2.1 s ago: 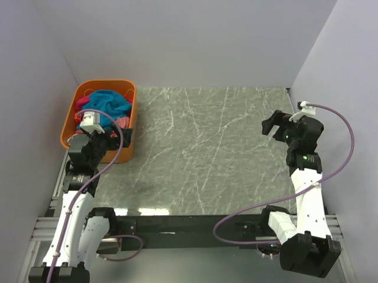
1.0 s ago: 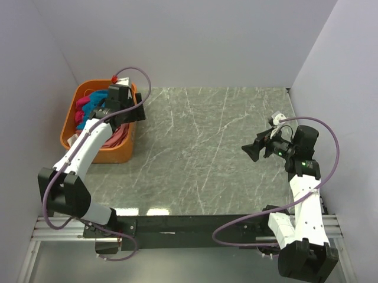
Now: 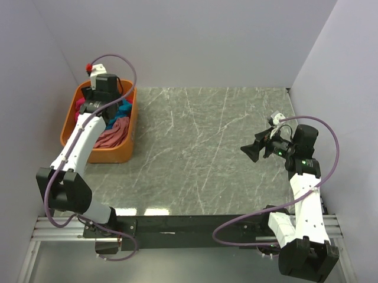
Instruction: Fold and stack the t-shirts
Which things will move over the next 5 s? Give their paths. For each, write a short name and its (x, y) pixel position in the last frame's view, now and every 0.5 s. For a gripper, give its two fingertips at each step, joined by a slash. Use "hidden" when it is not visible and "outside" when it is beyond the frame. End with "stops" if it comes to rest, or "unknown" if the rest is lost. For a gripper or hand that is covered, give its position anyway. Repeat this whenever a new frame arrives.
teal t-shirt: (105, 108) (107, 106) (112, 83) (155, 111) (182, 153) (183, 157) (184, 158) (185, 157) (185, 156) stops
robot's left gripper: (95, 105)/(112, 100) (107, 102)/(107, 102) (100, 36)/(100, 36) (142, 30)/(142, 30) (154, 110)/(171, 110) (127, 121)/(148, 124) (114, 128)/(135, 130) (92, 129)/(116, 126) (91, 130)/(114, 126) (91, 130)/(114, 126) (96, 129)/(119, 127)
robot's right gripper: (241, 147)/(254, 136) (241, 147)/(254, 136) (241, 147)/(254, 136) (241, 147)/(254, 136) (241, 148)/(253, 137) (215, 178)/(218, 160) (192, 195)/(187, 177) (172, 236)/(161, 221) (167, 233)/(160, 220) (164, 226)/(162, 224) (170, 204)/(170, 204)

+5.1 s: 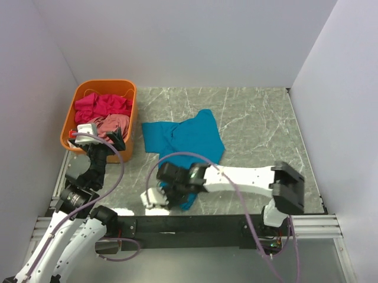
teal t-shirt: (186, 153) (192, 154) (197, 153) (200, 152) (202, 151) (204, 146) (206, 141) (198, 122) (204, 150) (208, 179) (208, 165)
robot's left gripper: (96, 129)/(119, 127) (125, 130)/(145, 133) (147, 125)/(164, 126) (154, 137)/(169, 139) (158, 138)/(171, 140) (164, 140)/(164, 140) (151, 111)/(151, 111) (92, 68)/(92, 68) (71, 67)/(71, 67) (159, 96)/(159, 96) (163, 99)/(175, 94)
robot's right gripper: (172, 202)/(172, 202) (223, 184)/(223, 184) (245, 168)/(245, 168) (254, 163)/(254, 163) (255, 163)/(255, 163) (257, 162)/(257, 162) (269, 136)/(269, 136) (317, 101)/(317, 101) (370, 107)/(370, 107) (293, 119)/(293, 119) (264, 115)/(273, 110)

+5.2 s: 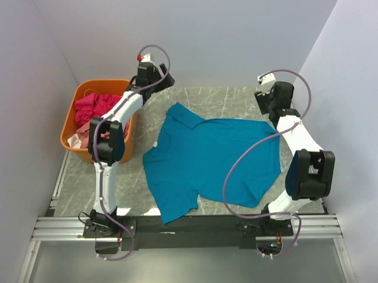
teal t-shirt: (209, 160) (209, 160) (209, 160) (209, 160) (210, 158) (226, 166) (227, 167) stops
robot's left gripper: (161, 87)/(174, 81) (147, 108)/(161, 105) (145, 160)/(159, 157) (148, 179)/(161, 172) (151, 181)/(162, 175) (155, 172)/(166, 168) (162, 151)/(174, 149) (168, 142)/(176, 141) (169, 142)/(176, 142) (173, 144)/(173, 144) (169, 150)/(169, 150)
robot's right gripper: (264, 105)/(276, 100) (247, 144)/(258, 136) (255, 177)/(265, 170) (248, 187)/(252, 182) (281, 182)/(281, 182) (302, 203)/(310, 201) (277, 189)/(287, 182) (257, 170)/(265, 164) (254, 168)/(262, 161) stops

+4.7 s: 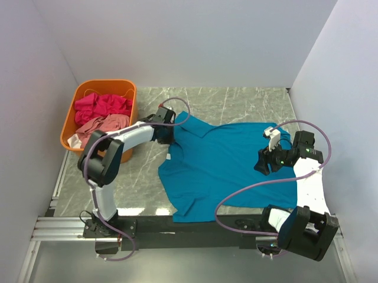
robot's left gripper: (172, 143)/(172, 143) (162, 162)/(168, 161) (163, 134)/(170, 132) (161, 139)/(166, 138) (165, 139)/(166, 139) (163, 137)/(164, 137) stops

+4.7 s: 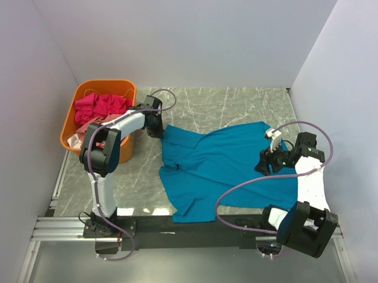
robot's left gripper: (162, 138)/(164, 137) (161, 138)/(164, 138) (163, 137)/(163, 137) (166, 128)/(166, 128) (163, 127)/(163, 127) (157, 141)/(162, 140) (160, 139)/(165, 138) (162, 137)/(164, 136) (162, 136)/(162, 136) (161, 133)/(161, 133) (159, 127)/(159, 127)
robot's right gripper: (254, 168)/(262, 162) (255, 169)/(263, 162) (255, 169)/(263, 162) (255, 169)/(263, 163) (257, 165)/(265, 159) (255, 164)/(263, 159) (255, 164)/(263, 158) (255, 164)/(263, 158) (255, 164)/(262, 158) (255, 164)/(262, 159) (269, 139)/(279, 138)

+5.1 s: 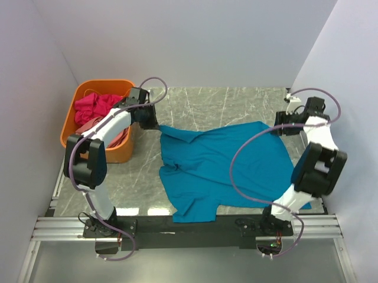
teal t-shirt: (228, 170) (228, 170) (228, 170) (228, 170) (228, 170) (228, 170) (228, 170) (228, 170) (228, 170) (229, 168) (218, 136)
robot's left gripper: (159, 128)/(159, 128) (156, 129)/(156, 129) (156, 129)/(156, 129) (156, 129)/(156, 129) (156, 129)/(156, 129) (156, 129)/(156, 129) (156, 129)/(156, 129) (156, 129)/(156, 129) (156, 129)/(156, 129) (155, 128)/(155, 128) (145, 84)/(145, 84)
robot's right gripper: (271, 133)/(281, 132) (261, 129)/(269, 126) (263, 132)/(269, 129) (269, 124)/(273, 123) (265, 119)/(273, 115) (267, 121)/(274, 118) (267, 120)/(272, 119) (267, 120)/(271, 119) (269, 121)/(269, 121) (272, 124)/(272, 124) (299, 84)/(299, 84)

